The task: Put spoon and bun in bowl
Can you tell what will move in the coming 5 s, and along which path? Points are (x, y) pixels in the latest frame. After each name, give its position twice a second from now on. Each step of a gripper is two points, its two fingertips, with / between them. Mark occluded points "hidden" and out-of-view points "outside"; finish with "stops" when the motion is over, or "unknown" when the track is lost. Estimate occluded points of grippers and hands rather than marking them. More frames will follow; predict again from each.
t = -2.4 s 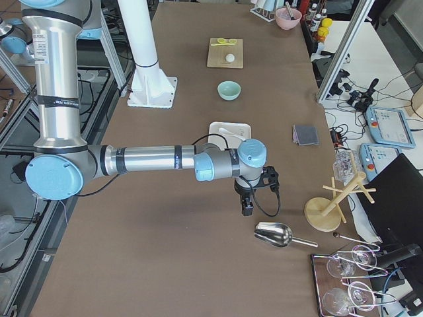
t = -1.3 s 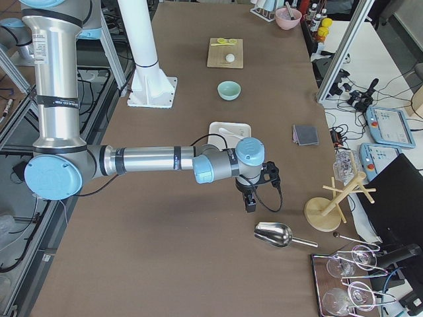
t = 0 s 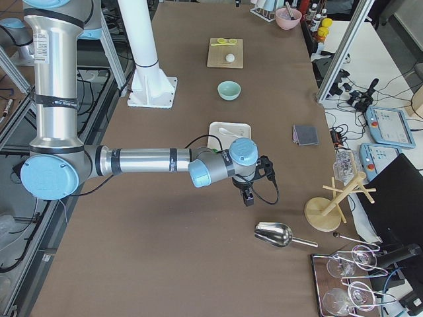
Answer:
white spoon: (231, 133) (231, 133) (231, 133) (231, 133) (231, 133) (231, 133) (233, 125) (236, 107) (233, 98) (232, 94) hidden
right gripper: (249, 205)/(249, 201) (249, 189)/(249, 185) (242, 172)/(242, 168) (234, 155)/(234, 151) (228, 141)/(229, 137) (228, 137)/(228, 134) (229, 126)/(229, 123) (231, 107)/(231, 104) (227, 98)/(227, 95) (227, 95)/(227, 92) (232, 100)/(232, 96)
left gripper: (237, 7)/(237, 4) (240, 19)/(240, 16) (240, 26)/(240, 23) (240, 33)/(240, 29) (241, 38)/(241, 34) (241, 38)/(241, 34) (240, 38)/(240, 34) (240, 38)/(240, 35) (241, 41)/(241, 38) (239, 44)/(239, 41) (234, 48)/(234, 45)

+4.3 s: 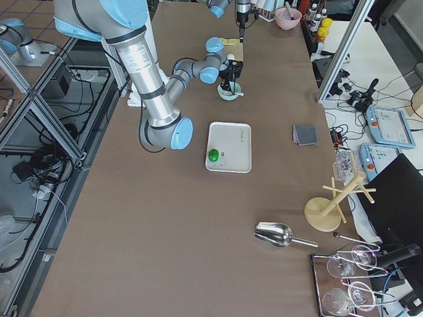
white round bun: (230, 58) hidden hidden hidden hidden (235, 72) (228, 87) stops
right gripper: (225, 93)/(225, 90) (230, 98)/(230, 94) (235, 103)/(235, 99) (240, 109)/(240, 105) (244, 116)/(244, 112) (248, 123)/(248, 119) (250, 129)/(250, 125) (252, 137)/(252, 133) (252, 150)/(252, 146) (252, 175)/(252, 171) (252, 198)/(251, 194)
left gripper: (241, 42)/(241, 39) (236, 46)/(236, 43) (230, 51)/(230, 47) (228, 56)/(228, 52) (230, 63)/(230, 60) (233, 70)/(233, 67) (228, 77)/(228, 73) (235, 61)/(235, 58) (242, 45)/(242, 42) outside outside

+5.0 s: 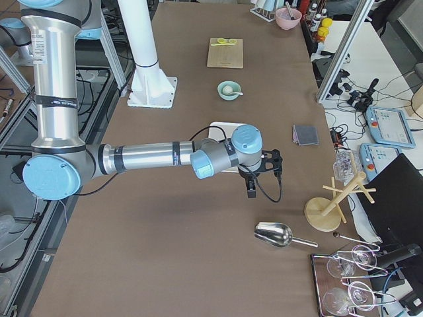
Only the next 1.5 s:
right gripper: (252, 197)/(251, 193) (250, 206)/(249, 202) (248, 215)/(247, 210) (248, 217)/(247, 212)

